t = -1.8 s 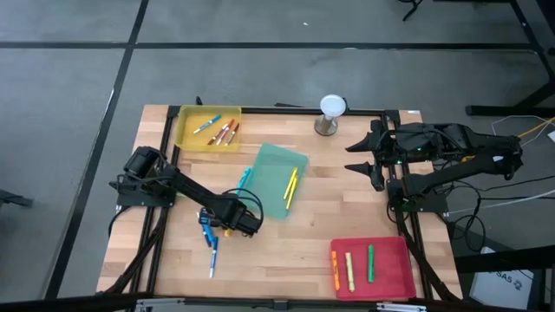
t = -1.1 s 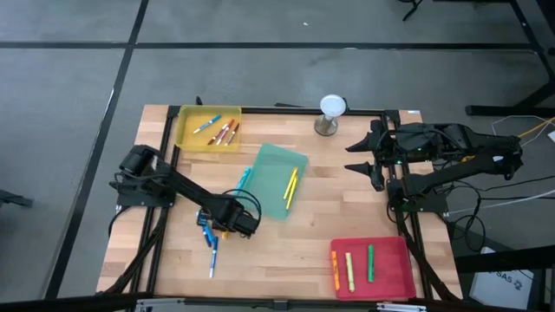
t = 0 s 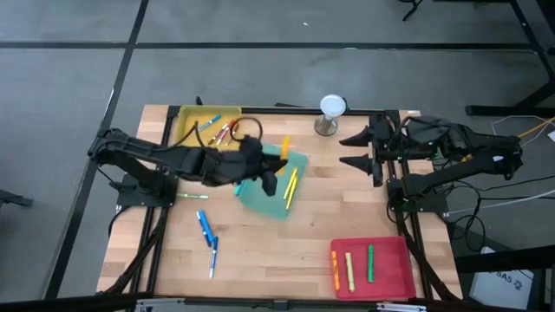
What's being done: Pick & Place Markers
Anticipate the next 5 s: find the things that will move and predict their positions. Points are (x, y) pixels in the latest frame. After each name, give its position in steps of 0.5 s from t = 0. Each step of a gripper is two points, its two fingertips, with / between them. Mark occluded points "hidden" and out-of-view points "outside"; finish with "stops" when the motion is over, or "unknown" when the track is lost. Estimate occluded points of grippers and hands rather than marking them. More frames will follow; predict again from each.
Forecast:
orange marker: (284, 154) (291, 154) (298, 154) (304, 154) (305, 155) (319, 159) (340, 185) (358, 222) (368, 245) (371, 253) (372, 262)
robot's left gripper: (285, 158)/(287, 160) (303, 151)/(304, 154) (306, 152)/(307, 156) (306, 153)/(307, 157) (306, 150)/(307, 158) (300, 153)/(304, 169) (287, 150)/(292, 165) (282, 145)/(288, 160) (282, 145)/(288, 160) (282, 145)/(288, 160) (284, 153)/(288, 169)
robot's right gripper: (338, 158)/(339, 143) (321, 156)/(322, 140) (297, 155)/(298, 138) (292, 151)/(293, 141) (293, 149)/(293, 145) (305, 151)/(305, 147) (326, 188)/(325, 184) (345, 225)/(344, 221) (362, 239)/(359, 236) (365, 255)/(362, 253) (369, 276)/(365, 275)

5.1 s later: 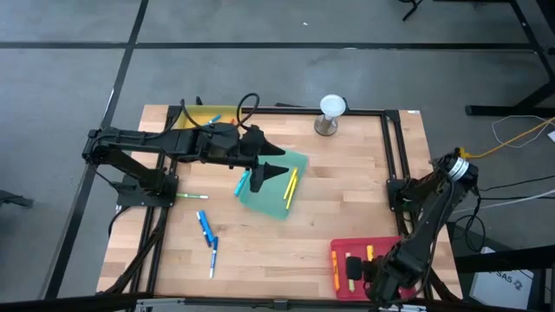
orange marker: (371, 264) (369, 269) (362, 273) stops
robot's left gripper: (285, 153)/(288, 170) (289, 156)/(290, 173) (289, 160)/(290, 177) (289, 161)/(289, 179) (289, 161)/(289, 179) (285, 159)/(286, 177) (268, 161)/(270, 177) (237, 160)/(246, 172) (212, 174)/(218, 189) (205, 195)/(196, 210) (212, 206)/(200, 219)
robot's right gripper: (371, 276)/(367, 276) (372, 279)/(368, 280) (364, 283)/(360, 284) (367, 284)/(359, 284) (368, 284)/(358, 282) (359, 284)/(349, 278) (331, 252)/(324, 242) (311, 220)/(309, 209) (301, 196)/(302, 185) (297, 194)/(298, 183) (297, 197)/(298, 186)

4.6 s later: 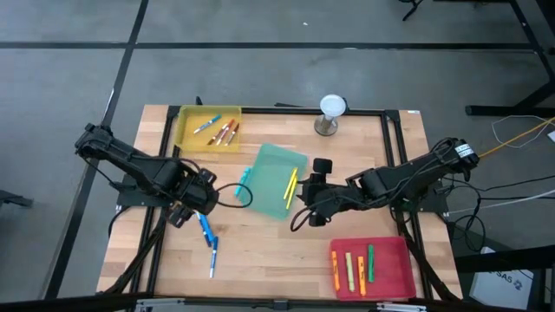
white pen with dark blue cap: (204, 230) (204, 230) (204, 230) (204, 230) (204, 230) (201, 231) (199, 232) (191, 235) (183, 237) (171, 239) (165, 240)
robot's left gripper: (205, 197)/(194, 212) (212, 209)/(200, 222) (213, 215)/(199, 225) (215, 218)/(202, 228) (221, 221)/(208, 232) (222, 223)/(210, 234) (226, 223)/(214, 234) (218, 229)/(205, 239) (215, 226)/(202, 236) (215, 225)/(202, 235) (210, 228)/(205, 232)

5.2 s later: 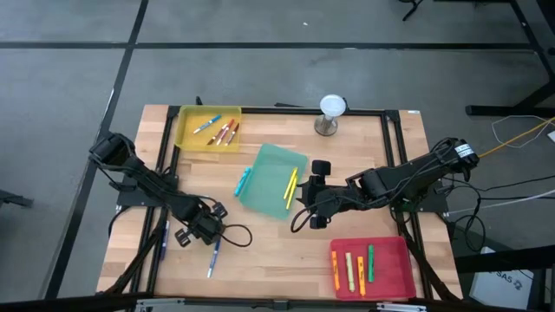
thick blue marker: hidden hidden hidden (261, 201) (284, 174) (288, 164) (288, 160) (297, 160) (301, 161) (312, 177) (329, 201)
robot's left gripper: (208, 230)/(205, 232) (221, 225)/(218, 227) (241, 206)/(239, 209) (265, 200)/(263, 203) (292, 171)/(291, 175) (271, 139)/(271, 145) (287, 155)/(286, 160) (303, 159)/(302, 164) (303, 160)/(302, 165) (304, 157)/(302, 169) (287, 127)/(287, 151)
robot's right gripper: (297, 197)/(298, 186) (297, 197)/(298, 186) (297, 198)/(298, 186) (302, 209)/(302, 197) (293, 209)/(293, 198) (284, 181)/(287, 167) (285, 168)/(290, 153) (283, 175)/(289, 153) (285, 169)/(288, 158) (286, 167)/(287, 162) (304, 183)/(305, 177)

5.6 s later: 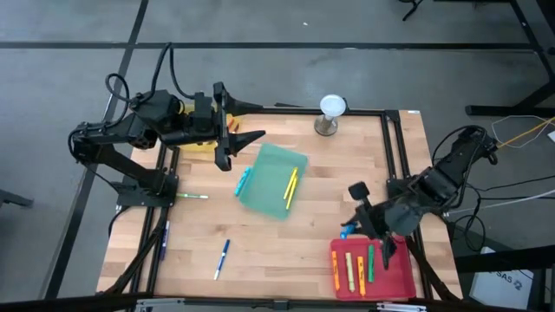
thick blue marker: (350, 230) (365, 260) (370, 271) hidden hidden hidden (356, 274) (355, 272) (355, 270) stops
robot's right gripper: (344, 232)/(342, 227) (362, 254)/(359, 251) (366, 256)/(361, 256) (360, 267)/(356, 267) (362, 263)/(358, 263) (358, 264)/(354, 264) (357, 264)/(349, 263) (357, 264)/(349, 263) (353, 261)/(346, 259) (346, 264)/(343, 263) (337, 253)/(337, 253)

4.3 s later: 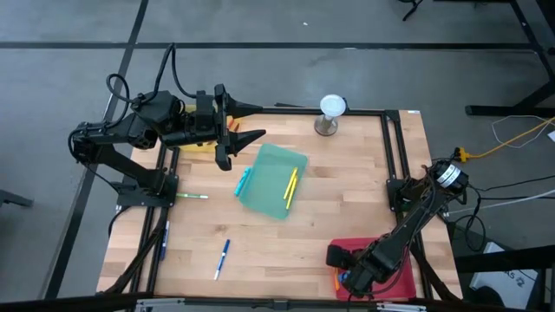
robot's left gripper: (263, 109)/(266, 130) (263, 109)/(266, 130) (259, 111)/(260, 133) (245, 127)/(241, 151) (239, 135)/(235, 158) (251, 139)/(248, 162) (259, 150)/(257, 171) (272, 183)/(273, 200) (256, 222)/(261, 235) (232, 234)/(243, 246) (222, 242)/(233, 255)
robot's right gripper: (348, 263)/(343, 261) (342, 258)/(342, 258) (325, 236)/(325, 236) (301, 208)/(301, 208) (278, 174)/(278, 174) (277, 171)/(277, 171) (311, 166)/(311, 166) (317, 171)/(317, 170) stops

